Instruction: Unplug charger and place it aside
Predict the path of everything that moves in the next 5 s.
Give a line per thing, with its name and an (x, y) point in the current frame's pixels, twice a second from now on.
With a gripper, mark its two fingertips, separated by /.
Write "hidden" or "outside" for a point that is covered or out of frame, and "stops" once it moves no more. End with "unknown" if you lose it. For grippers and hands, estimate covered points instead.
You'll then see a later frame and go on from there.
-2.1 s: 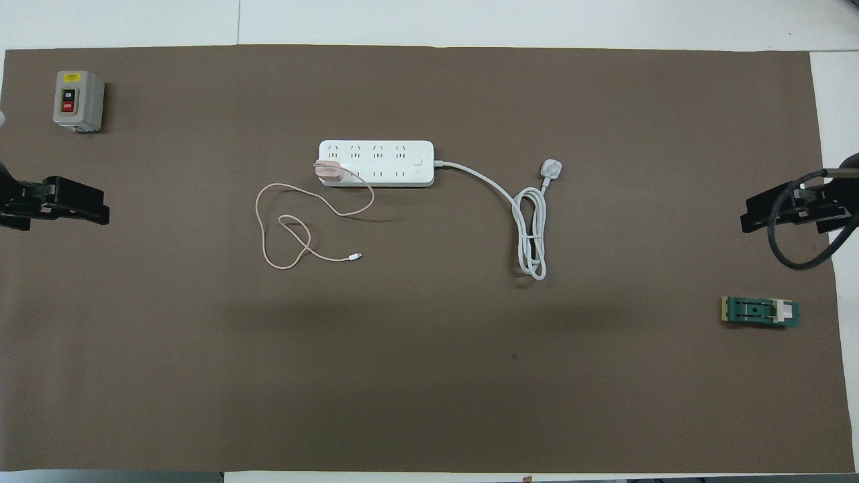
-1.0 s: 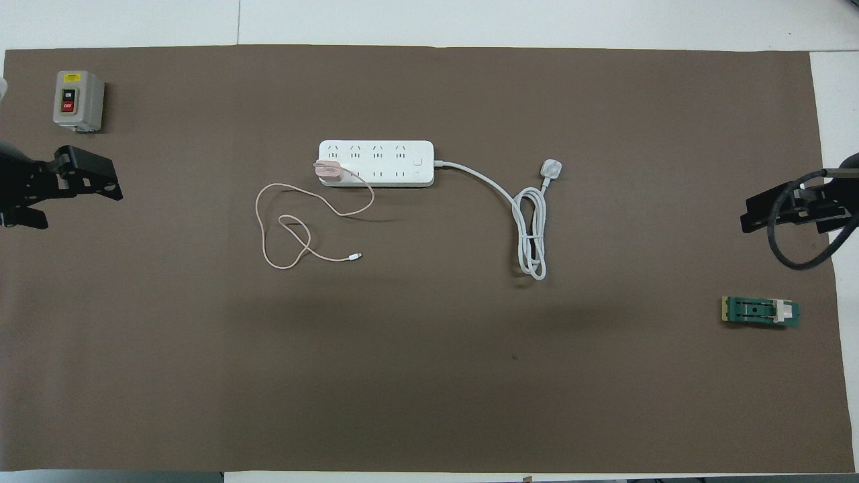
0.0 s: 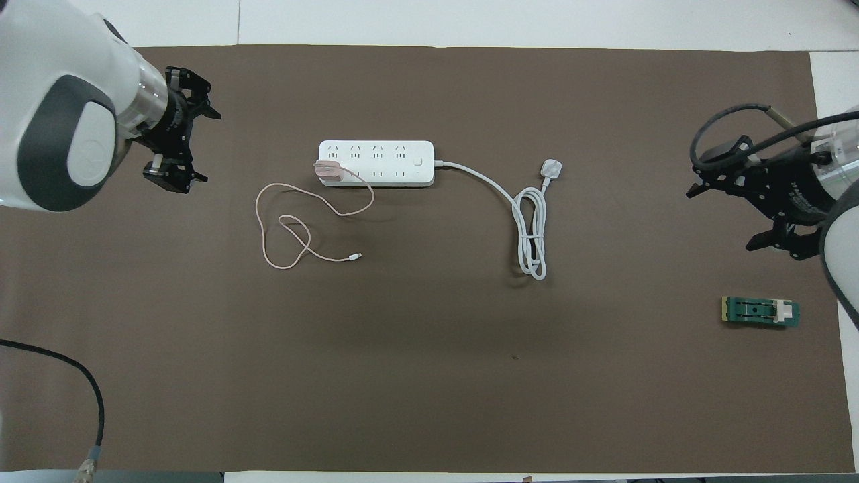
robot's left gripper: (231, 121)/(222, 177) (255, 121)/(250, 176) (289, 130)/(284, 182) (318, 134)/(313, 183) (327, 133)/(323, 181) (327, 134)/(325, 181) (327, 140)/(324, 187) (327, 141)/(324, 187) (328, 145)/(325, 187) (329, 161)/(328, 177) (329, 161)/(328, 177)
robot's right gripper: (721, 241)/(673, 188) (612, 222)/(592, 162) (528, 218)/(524, 161) (485, 207)/(487, 155) (457, 192)/(457, 141) (441, 192)/(440, 143) (433, 184)/(429, 137) (437, 186)/(431, 141) (432, 191)/(425, 146) (431, 189)/(424, 145) (429, 184)/(423, 139)

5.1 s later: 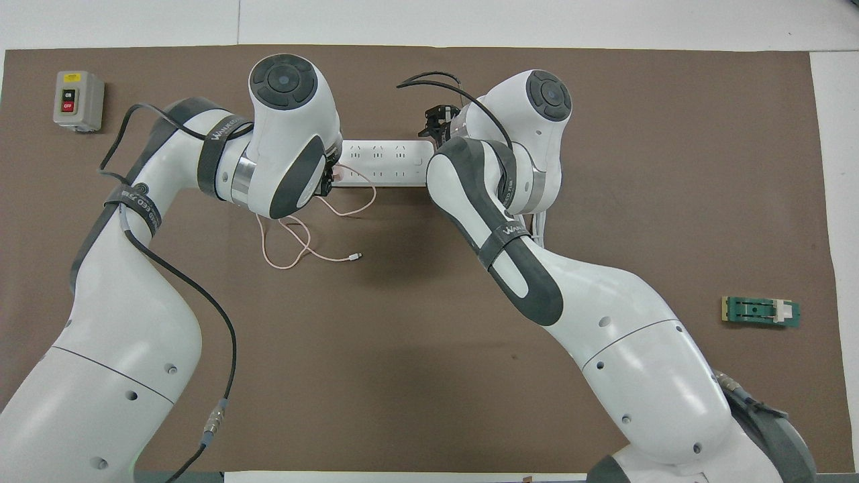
pink charger with cable: (327, 169) (327, 169) (327, 169) (327, 169) (327, 169) (321, 169) (297, 174) (265, 186) (214, 204) (181, 230) (182, 240)
robot's left gripper: (329, 161)/(328, 177) (329, 161)/(328, 177) (329, 161)/(328, 177) (329, 161)/(328, 177) (329, 161)/(327, 176) (308, 162)/(305, 179) (298, 169)/(287, 184) (280, 182)/(262, 191) (204, 206)/(184, 211) (192, 224)/(151, 230) (153, 224)/(97, 230)
robot's right gripper: (429, 181)/(422, 137) (430, 181)/(423, 138) (430, 180)/(424, 141) (430, 180)/(424, 141) (430, 180)/(424, 141) (430, 180)/(424, 141) (430, 180)/(424, 141) (430, 179)/(424, 134) (447, 170)/(441, 121) (524, 174)/(498, 124) (650, 166)/(595, 139)

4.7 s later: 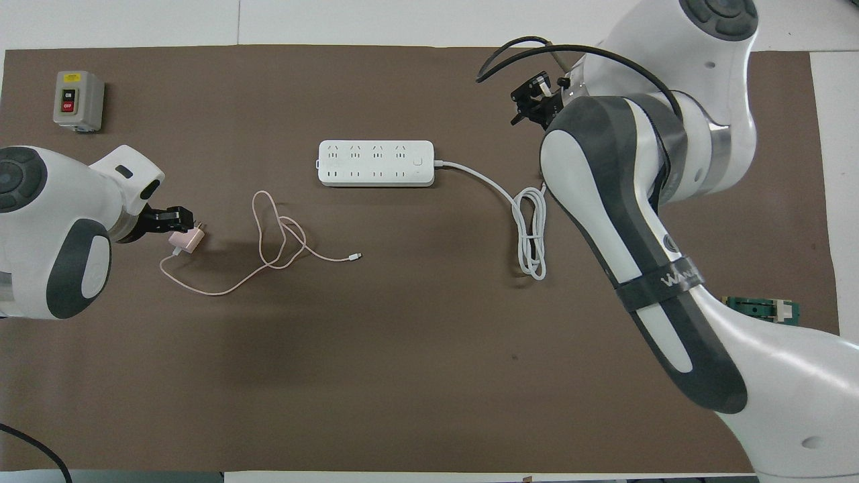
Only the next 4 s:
robot's left gripper: (181, 226)/(136, 231) (128, 216)/(67, 223) outside outside (76, 228)/(0, 248) (101, 230)/(25, 238) (122, 236)/(46, 239) stops
robot's right gripper: (564, 169)/(529, 123) (684, 164)/(624, 143) (763, 179)/(689, 165) (785, 194)/(708, 180) (816, 197)/(739, 197) (839, 194)/(760, 192) (837, 185)/(758, 184) (833, 189)/(755, 188) (835, 198)/(757, 197)

